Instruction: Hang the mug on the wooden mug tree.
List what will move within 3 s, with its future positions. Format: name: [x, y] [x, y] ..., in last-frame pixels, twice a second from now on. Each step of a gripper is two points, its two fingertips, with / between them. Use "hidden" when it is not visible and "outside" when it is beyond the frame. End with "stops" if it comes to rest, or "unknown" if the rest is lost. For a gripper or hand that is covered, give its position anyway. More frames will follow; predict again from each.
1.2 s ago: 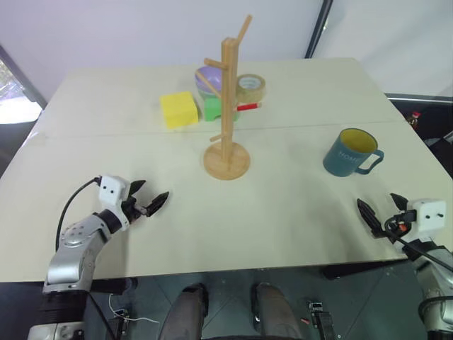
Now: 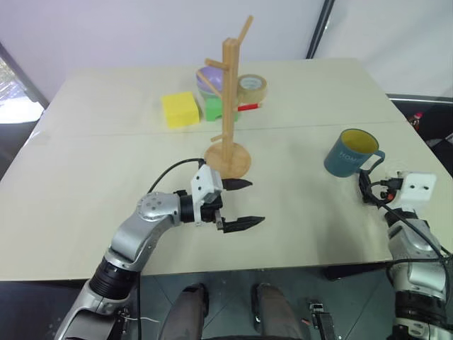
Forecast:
teal mug with yellow interior: [352, 152] [352, 152] [350, 153] [302, 147] [262, 138] [250, 131] [239, 130]
left gripper: [253, 183]/[265, 218] [253, 182]/[266, 218] [251, 181]/[264, 216] [215, 161]/[231, 191] [188, 144]/[206, 172] [188, 140]/[206, 170] [188, 139]/[206, 168]
right gripper: [362, 170]/[380, 181] [360, 169]/[371, 175] [364, 165]/[369, 165] [320, 144]/[322, 138] [283, 125]/[283, 115] [269, 117]/[269, 108] [256, 115]/[256, 107]

